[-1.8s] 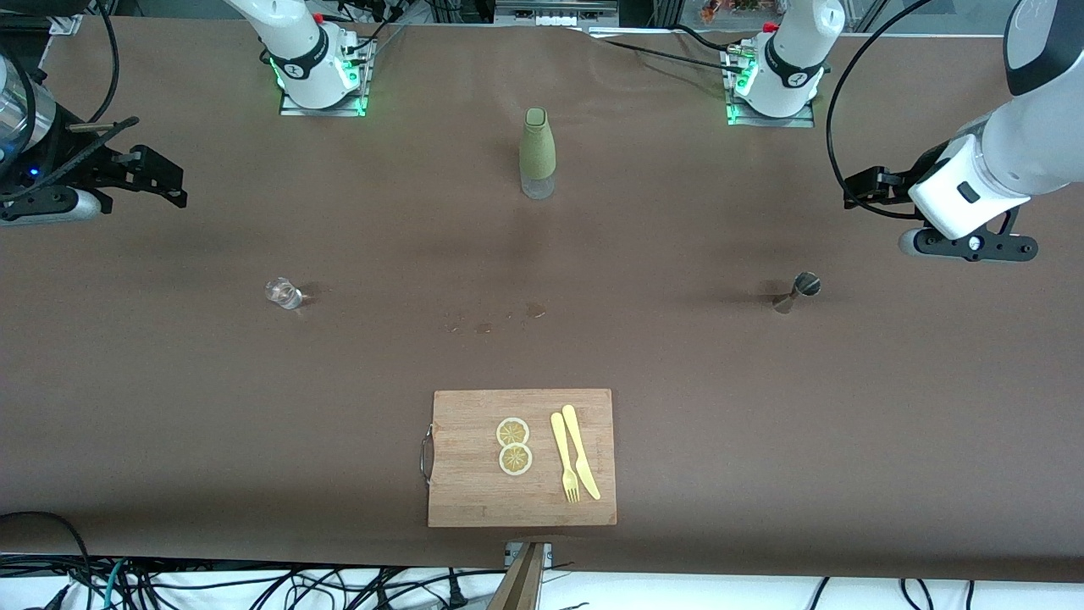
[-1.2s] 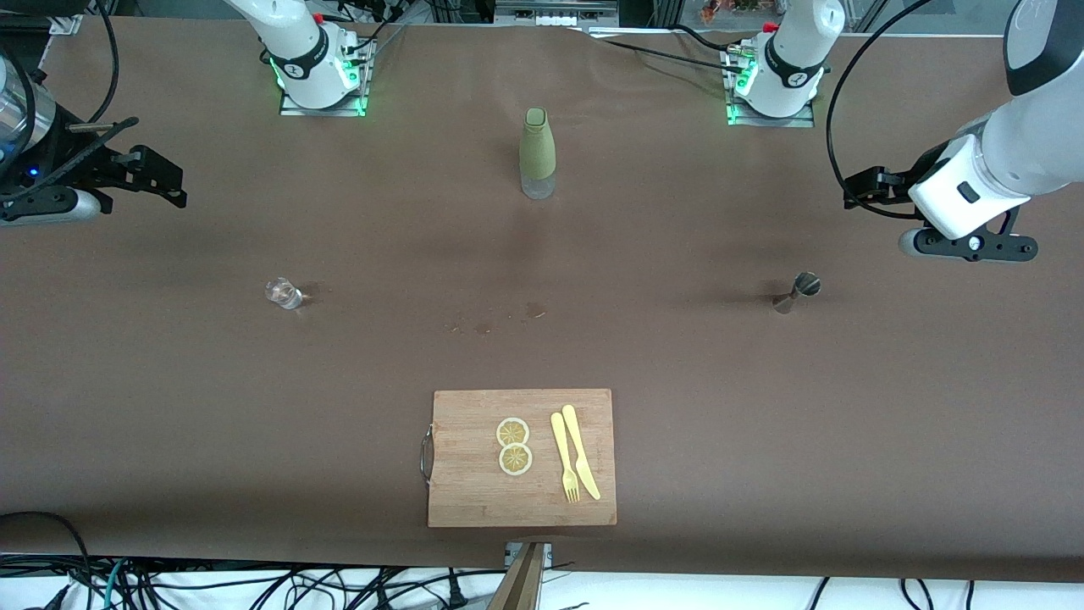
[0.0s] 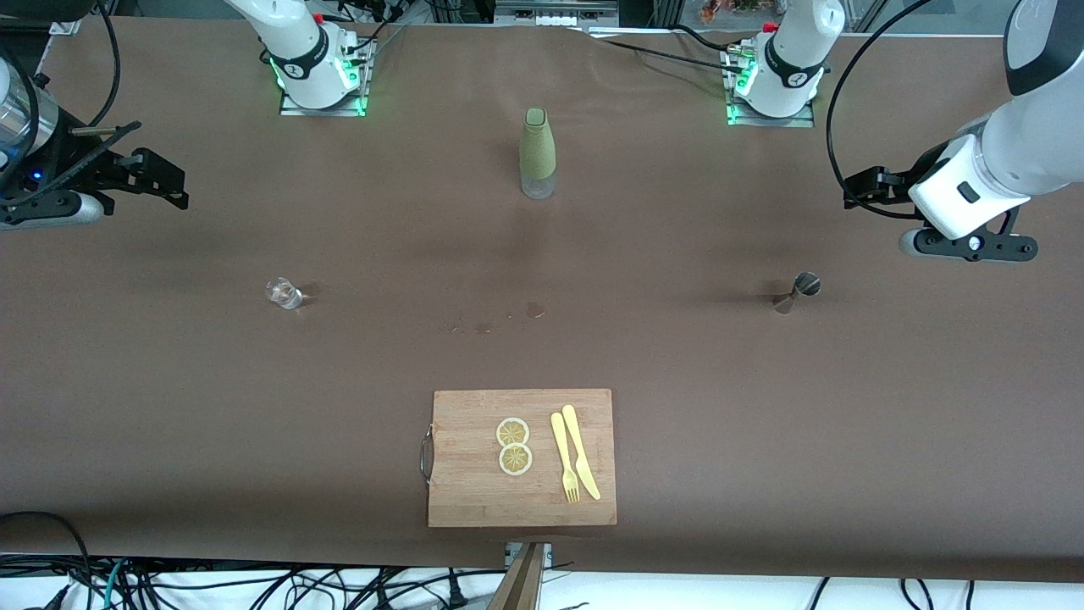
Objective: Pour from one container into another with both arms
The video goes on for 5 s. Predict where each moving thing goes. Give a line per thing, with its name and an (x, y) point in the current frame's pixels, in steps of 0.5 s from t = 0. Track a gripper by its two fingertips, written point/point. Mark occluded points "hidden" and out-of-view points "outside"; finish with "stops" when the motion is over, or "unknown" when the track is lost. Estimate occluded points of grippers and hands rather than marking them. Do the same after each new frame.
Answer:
robot's right gripper: (113, 209)/(182, 203) (114, 208)/(182, 203) (115, 208)/(183, 200) (117, 214)/(180, 182) (126, 231)/(161, 178) (130, 255)/(140, 197) (168, 271)/(161, 222) (212, 279)/(204, 236) (232, 289)/(226, 247) (250, 298)/(244, 257) (265, 309)/(260, 269)

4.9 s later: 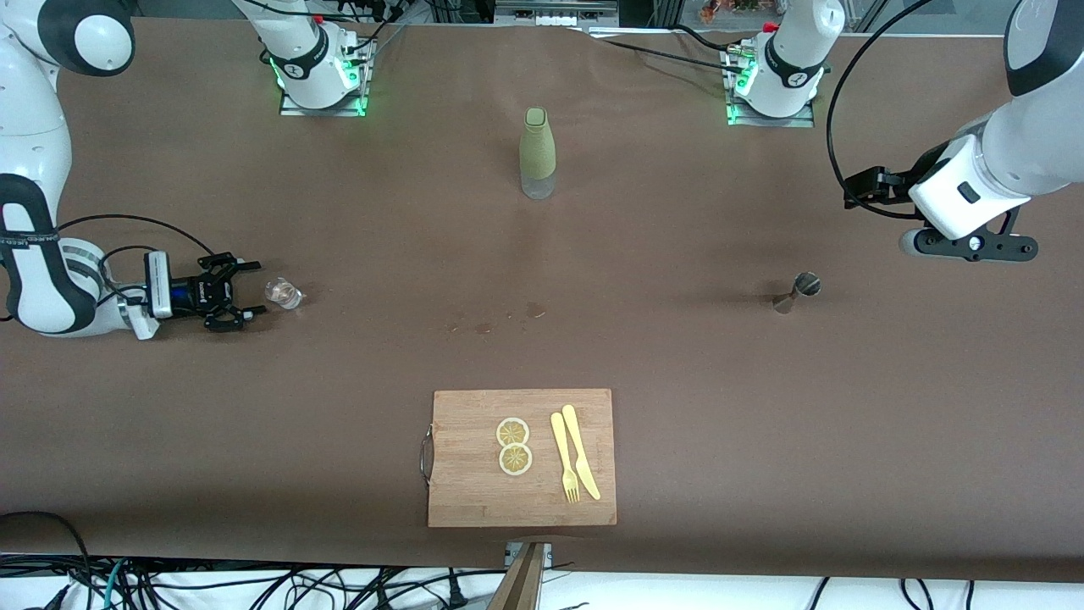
metal jigger: (798, 293) (798, 293) (798, 293) (798, 293) (798, 293) (798, 293) (798, 293) (796, 292) (793, 290) (768, 287) (701, 272)
robot's left gripper: (849, 201)/(914, 206) (865, 214)/(927, 227) (876, 247)/(913, 280) (869, 277)/(876, 321) (842, 274)/(832, 322) (823, 272)/(816, 317) (804, 272)/(796, 313) (792, 281)/(789, 299) (788, 283)/(786, 295) (766, 282)/(761, 296) (691, 261)/(688, 275)
robot's right gripper: (264, 306)/(259, 266) (267, 314)/(264, 273) (281, 317)/(277, 277) (296, 322)/(292, 282) (302, 322)/(298, 282) (310, 320)/(306, 282) (313, 313)/(309, 282) (311, 306)/(308, 285) (312, 304)/(309, 283) (315, 297)/(313, 285) (315, 294)/(315, 288)

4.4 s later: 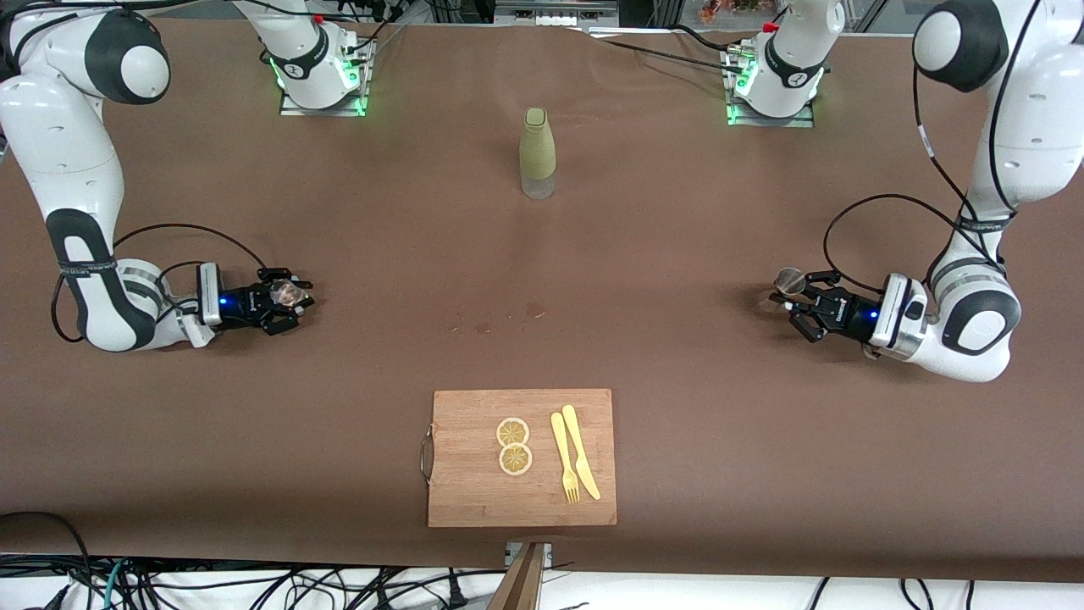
small clear glass: (290, 293) (288, 293) (290, 293) (290, 292) (289, 284) (323, 272) (366, 262) (428, 257) (483, 247) (520, 239) (522, 242)
metal jigger: (781, 290) (714, 275) (660, 264) (625, 257) (599, 249) (587, 248) (578, 247) (572, 247) (561, 247) (549, 247) (545, 249)
robot's left gripper: (774, 282)/(770, 295) (703, 264)/(700, 278) (642, 257)/(641, 272) (617, 246)/(615, 260) (590, 244)/(589, 257) (572, 242)/(571, 255) (571, 243)/(570, 256) (565, 244)/(564, 257) (556, 243)/(556, 256) (543, 243)/(543, 256) (538, 245)/(538, 258)
robot's right gripper: (315, 299)/(312, 283) (315, 294)/(314, 288) (317, 293)/(316, 288) (320, 293)/(319, 287) (320, 284)/(318, 278) (346, 270)/(344, 264) (400, 264)/(398, 257) (460, 261)/(459, 254) (515, 253)/(513, 246) (547, 247)/(546, 240) (547, 252)/(546, 244)

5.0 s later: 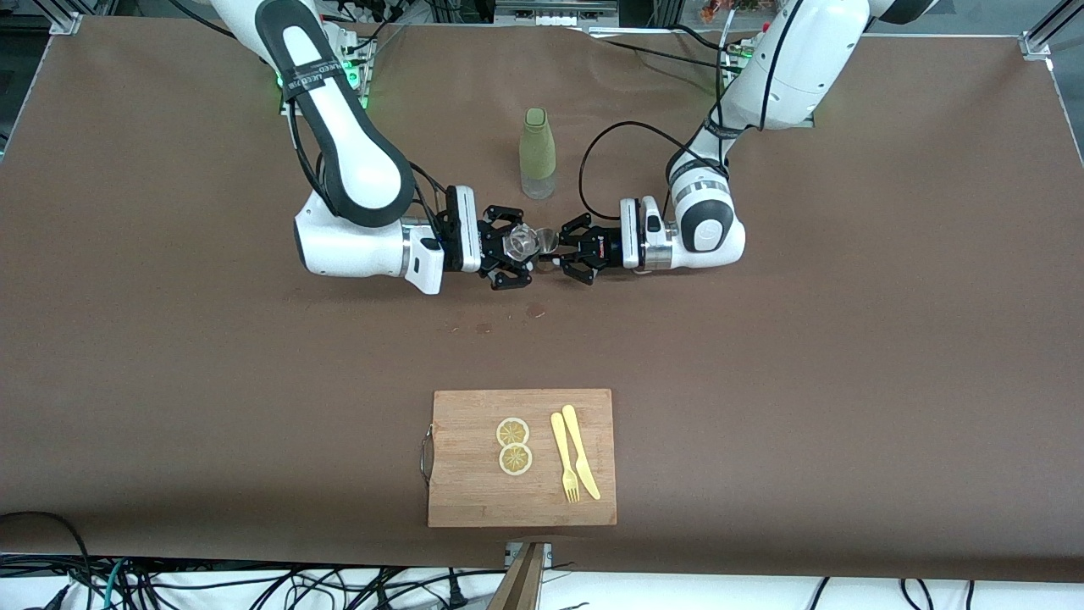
small clear glass: (522, 242) (517, 241) (515, 239) (518, 237) (518, 235) (515, 234) (513, 232) (516, 227) stops
robot's right gripper: (547, 252)/(546, 244) (540, 252)/(539, 245) (537, 250)/(536, 242) (540, 247)/(539, 240) (539, 246)/(538, 239) (533, 246)/(532, 239) (534, 241)/(534, 234) (541, 234)/(540, 226) (532, 236)/(531, 229) (527, 233)/(526, 226) (534, 225)/(533, 218)

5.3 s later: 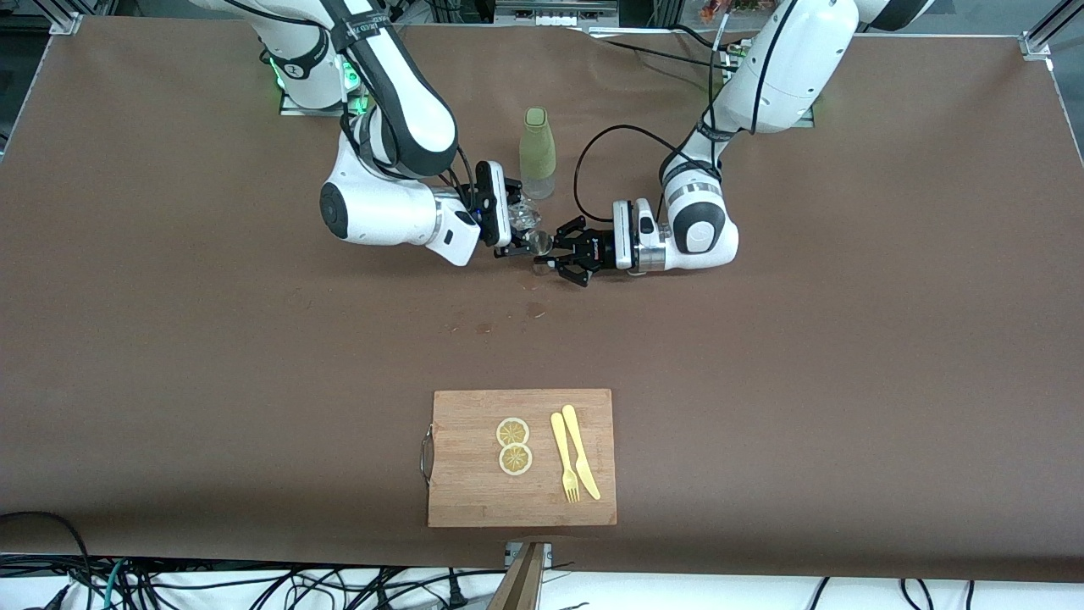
small clear glass: (523, 215) (520, 217) (517, 218) (510, 220) (503, 221) (487, 221) (431, 218) (372, 221) (318, 233) (286, 239) (264, 253)
metal jigger: (540, 252) (540, 252) (540, 252) (540, 253) (539, 254) (541, 255) (557, 263) (596, 275) (672, 289) (749, 291) (786, 292)
robot's left gripper: (533, 248)/(534, 260) (533, 250)/(533, 262) (533, 250)/(533, 262) (533, 250)/(533, 262) (533, 250)/(533, 262) (533, 251)/(533, 263) (535, 255)/(536, 267) (591, 274)/(591, 287) (666, 281)/(664, 294) (745, 284)/(742, 296) (787, 284)/(785, 295)
robot's right gripper: (537, 223)/(536, 216) (536, 225)/(535, 218) (532, 221)/(532, 214) (529, 218)/(528, 211) (528, 217)/(528, 209) (508, 225)/(507, 216) (469, 221)/(468, 212) (401, 219)/(399, 210) (348, 235)/(345, 228) (313, 235)/(310, 229) (290, 249)/(287, 244)

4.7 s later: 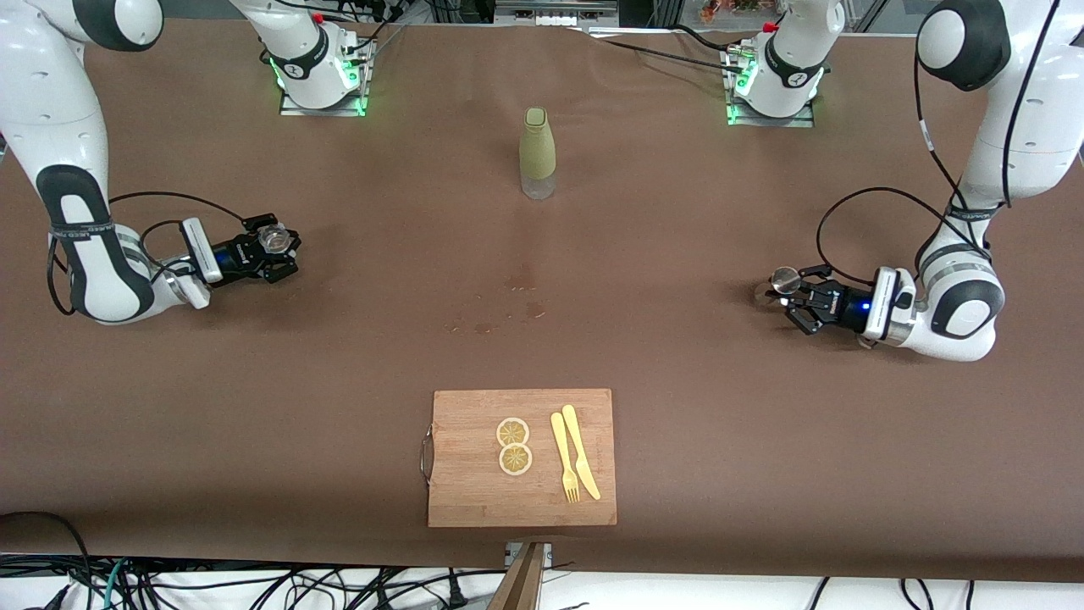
small clear glass: (278, 241) (255, 261) (254, 269) stops
metal jigger: (776, 288) (793, 295) (801, 300) stops
robot's left gripper: (768, 281)/(765, 292) (789, 288)/(787, 299) (791, 295)/(789, 305) (794, 288)/(791, 314) (833, 282)/(825, 323) (865, 275)/(853, 319) (903, 268)/(893, 316) (922, 254)/(918, 305) (917, 239)/(923, 291) (900, 208)/(940, 250) (848, 201)/(910, 224)
robot's right gripper: (305, 237)/(303, 231) (281, 258)/(278, 252) (282, 267)/(280, 262) (280, 277)/(272, 254) (263, 291)/(251, 254) (227, 300)/(216, 262) (156, 300)/(147, 254) (135, 301)/(140, 244) (148, 254)/(181, 198) (156, 214)/(217, 175) (152, 194)/(221, 170)

